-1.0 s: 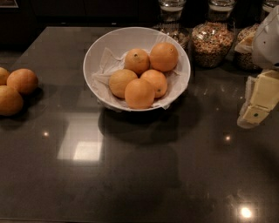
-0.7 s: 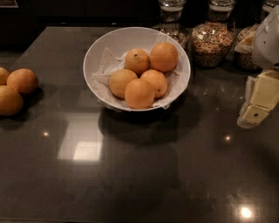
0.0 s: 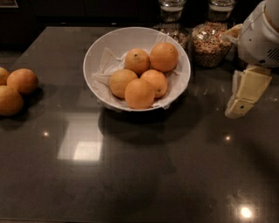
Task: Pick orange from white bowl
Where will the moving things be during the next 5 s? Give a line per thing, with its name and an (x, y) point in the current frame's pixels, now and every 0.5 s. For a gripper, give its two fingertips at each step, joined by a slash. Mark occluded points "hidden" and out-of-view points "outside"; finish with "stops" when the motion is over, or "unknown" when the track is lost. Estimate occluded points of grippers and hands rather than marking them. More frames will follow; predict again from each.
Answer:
robot gripper: (230, 115)/(223, 37) (208, 102)/(201, 28) (197, 93)/(190, 22) (192, 87)/(184, 17) (186, 81)/(178, 13) (182, 76)/(174, 12) (177, 71)/(168, 13) (171, 66)/(163, 19) (168, 64)/(160, 24) (167, 66)/(159, 29) (167, 68)/(160, 34)

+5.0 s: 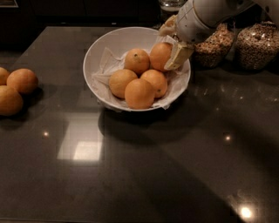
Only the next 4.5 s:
orange: (164, 57) (164, 57) (164, 57) (163, 57) (163, 57) (164, 56) (167, 54) (170, 51) (172, 57) (167, 52)
robot gripper: (167, 68)/(160, 34) (166, 70)/(159, 38) (164, 72)/(156, 43) (164, 72)/(156, 45) (163, 72)/(156, 45) (165, 71)/(157, 44) (168, 70)/(160, 41) (172, 68)/(162, 38) (173, 75)/(162, 45) (167, 70)/(158, 38)

